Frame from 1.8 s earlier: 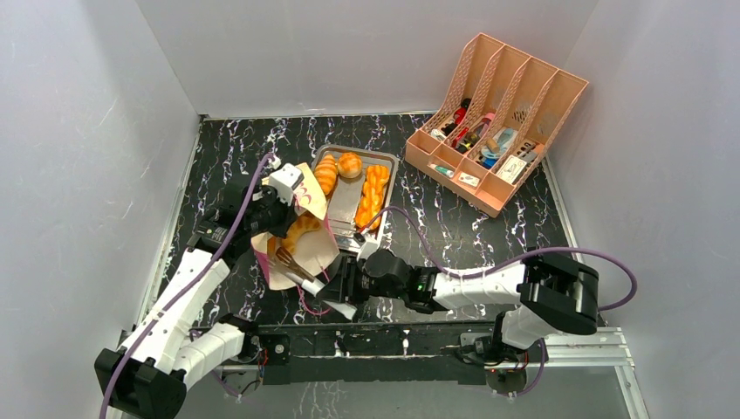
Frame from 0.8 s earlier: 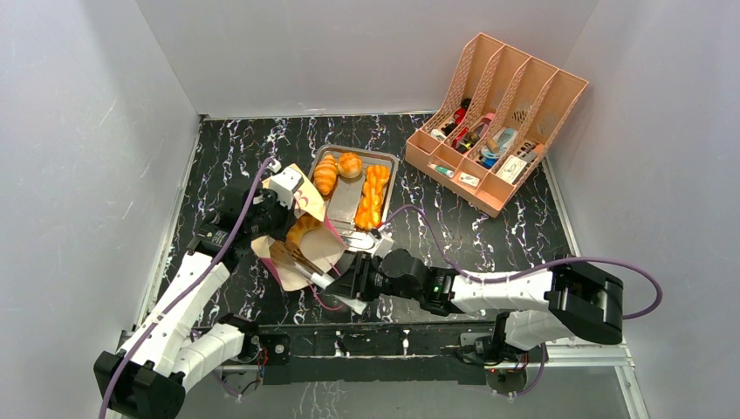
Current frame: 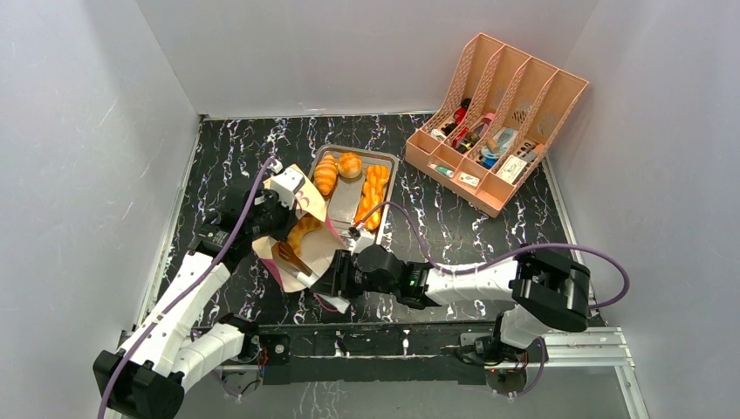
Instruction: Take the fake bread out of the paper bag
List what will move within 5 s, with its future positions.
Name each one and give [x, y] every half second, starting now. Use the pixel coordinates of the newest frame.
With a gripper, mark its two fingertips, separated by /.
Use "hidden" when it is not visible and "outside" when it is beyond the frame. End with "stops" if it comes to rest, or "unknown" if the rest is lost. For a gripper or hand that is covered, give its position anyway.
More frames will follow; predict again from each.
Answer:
tan and pink paper bag: [296, 229] [295, 229] [282, 230] [272, 229] [267, 226] [265, 225] [267, 226] [267, 229] [256, 228] [246, 229] [239, 229]
metal tongs with white handle: [311, 281] [309, 284] [312, 281] [317, 280] [322, 281] [323, 284] [319, 287] [323, 283] [330, 278] [338, 273] [353, 264]
long orange baguette: [280, 244] [281, 244] [279, 246] [279, 247] [282, 246] [283, 247] [286, 248] [287, 248] [288, 243] [294, 237] [310, 222]
small curved croissant: [302, 231] [302, 233] [294, 231] [288, 227] [284, 223] [284, 221] [286, 222] [286, 222] [276, 228] [269, 230] [265, 228]
robot's left gripper: [298, 221]/[298, 221] [300, 223]/[300, 223] [289, 214]/[289, 214] [277, 209]/[277, 209] [272, 208]/[272, 208] [277, 212]/[277, 212] [281, 215]/[281, 215] [278, 214]/[278, 214] [267, 212]/[267, 212] [259, 212]/[259, 212] [249, 211]/[249, 211]
robot's right gripper: [312, 290]/[319, 290] [304, 290]/[313, 290] [310, 290]/[318, 290] [322, 291]/[329, 291] [329, 290]/[335, 290] [326, 295]/[333, 294] [320, 298]/[329, 296] [328, 293]/[335, 292] [343, 291]/[349, 290] [351, 287]/[357, 286] [368, 278]/[374, 277]

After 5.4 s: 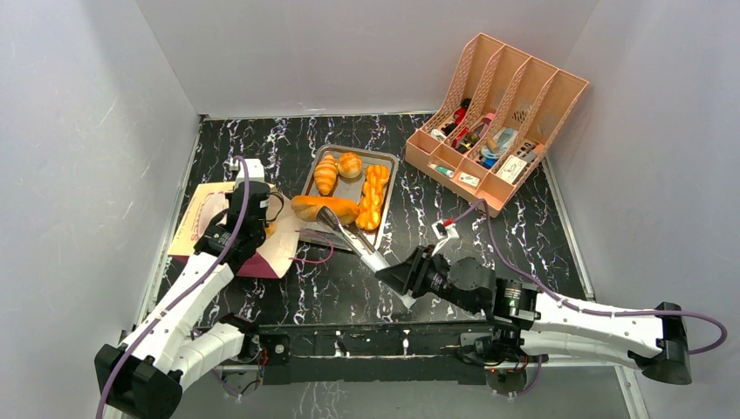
tan and pink paper bag: [234, 229] [234, 231] [235, 229] [237, 229] [239, 229] [240, 228] [242, 225] [246, 222] [252, 228] [253, 226] [248, 221]
metal tongs with white handle: [365, 256] [372, 252] [372, 232] [372, 213] [373, 206] [377, 205] [384, 202] [392, 200] [374, 224] [351, 276] [331, 282]
long orange baguette: [325, 208] [342, 209] [346, 199] [348, 187] [350, 184] [352, 185] [356, 182] [359, 172] stops
robot's left gripper: [245, 210]/[245, 210] [243, 211]/[243, 211] [244, 208]/[244, 208] [246, 207]/[246, 207] [248, 207]/[248, 207] [250, 206]/[250, 206] [250, 202]/[250, 202] [249, 201]/[249, 201] [259, 203]/[259, 203] [266, 206]/[266, 206] [267, 206]/[267, 206]
robot's right gripper: [377, 274]/[383, 273] [381, 267]/[388, 267] [376, 241]/[383, 243] [379, 226]/[386, 229] [378, 216]/[385, 219] [385, 215]/[392, 220] [395, 208]/[401, 214] [396, 209]/[403, 215] [402, 211]/[407, 215] [374, 267]/[379, 268] [349, 301]/[356, 301]

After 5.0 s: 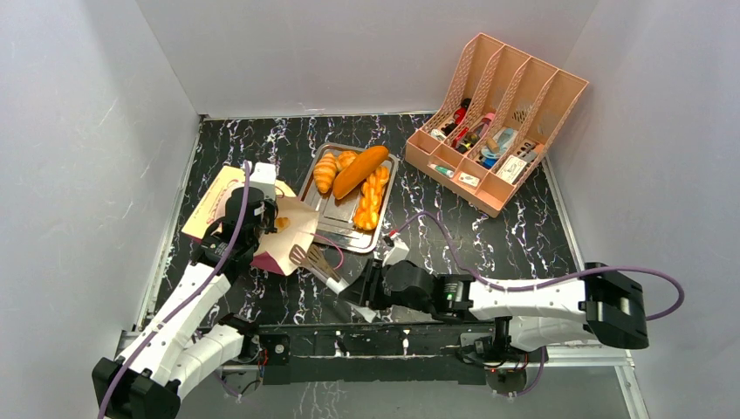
metal tongs with white handle: [332, 282] [326, 284] [321, 285] [321, 283] [306, 279] [300, 269] [296, 262] [290, 258] [306, 261] [314, 270] [305, 272]
robot's right gripper: [340, 296]/[347, 297] [330, 296]/[336, 297] [331, 302]/[337, 303] [331, 301]/[337, 302] [311, 289]/[318, 292] [304, 277]/[310, 282] [297, 269]/[304, 275] [293, 266]/[298, 271] [321, 274]/[326, 278] [320, 285]/[326, 288] [310, 283]/[317, 287]

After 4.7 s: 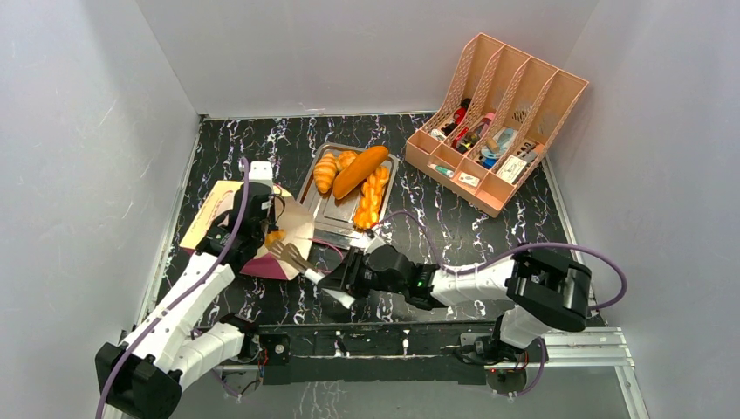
tan and pink paper bag: [245, 230] [254, 226] [254, 230] [260, 232] [266, 235] [254, 230] [243, 229] [240, 234] stops
metal tongs with white handle: [310, 273] [303, 271] [302, 275] [301, 269] [300, 263] [319, 265] [354, 255] [357, 248] [342, 246] [342, 242] [349, 236]
small curved croissant: [271, 236] [278, 234] [278, 237] [281, 234] [286, 231] [299, 230] [332, 212] [344, 213] [324, 214] stops
robot's right gripper: [319, 285]/[325, 288] [310, 282]/[317, 287] [311, 290]/[317, 295] [300, 278]/[307, 283] [307, 273]/[309, 275] [329, 278]/[332, 280] [369, 267]/[371, 269] [360, 256]/[363, 258] [348, 257]/[351, 258] [347, 248]/[352, 253] [358, 246]/[363, 251]

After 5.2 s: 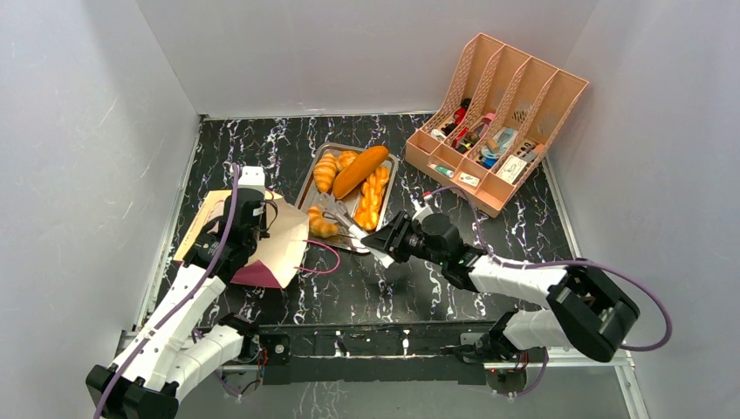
tan and pink paper bag: [242, 237] [246, 237] [253, 233] [255, 231] [261, 232] [265, 233] [265, 233] [264, 235] stops
metal tongs with white handle: [355, 231] [370, 225] [365, 241] [344, 276] [317, 270] [298, 262] [292, 258] [288, 259] [284, 258] [281, 253] [287, 258]
robot's left gripper: [253, 218]/[253, 218] [256, 216]/[256, 216] [266, 214]/[266, 214] [272, 216]/[272, 216] [277, 218]/[277, 218] [279, 219]/[279, 219] [279, 221]/[279, 221] stops
robot's right gripper: [362, 242]/[367, 246] [378, 238]/[383, 241] [374, 257]/[378, 259] [352, 292]/[358, 292] [317, 278]/[323, 280] [298, 269]/[304, 273] [294, 268]/[300, 272] [286, 266]/[293, 272] [282, 265]/[288, 271] [282, 260]/[286, 265] [291, 268]/[294, 272]

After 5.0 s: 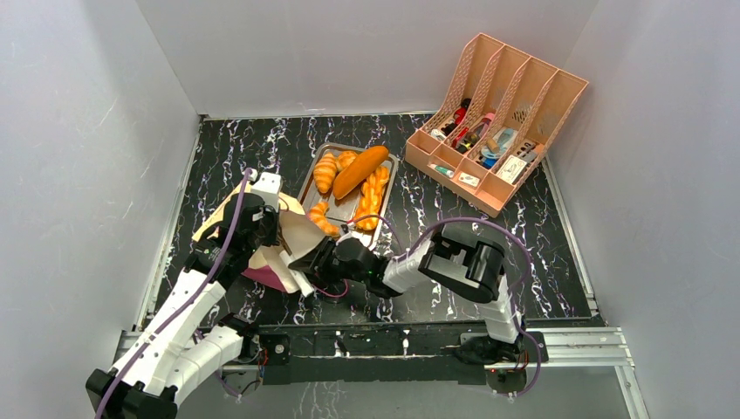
tan and pink paper bag: [259, 236] [258, 235] [254, 235] [250, 235] [247, 235] [239, 233] [241, 234] [250, 237] [267, 239] [283, 242] [287, 242]
metal tongs with white handle: [288, 258] [281, 257] [285, 260] [301, 264] [317, 268] [349, 253] [370, 232] [370, 233] [374, 235] [378, 237] [384, 237]
brown bread slice: hidden hidden hidden hidden [291, 241] [325, 219] [354, 197] [354, 203] [351, 207] [348, 210] [346, 211]
robot's left gripper: [274, 223]/[274, 223] [275, 223]/[275, 223] [276, 226]/[276, 226] [273, 225]/[273, 225] [267, 221]/[267, 221] [265, 222]/[265, 222] [264, 222]/[264, 222] [255, 218]/[255, 218] [261, 217]/[261, 217] [270, 220]/[270, 220] [270, 228]/[270, 228]
robot's right gripper: [290, 267]/[294, 272] [283, 266]/[287, 271] [271, 257]/[276, 263] [276, 262]/[278, 263] [302, 271]/[303, 273] [340, 279]/[341, 281] [372, 252]/[374, 253] [377, 245]/[379, 247] [371, 245]/[376, 250] [377, 245]/[382, 249] [389, 251]/[394, 255]

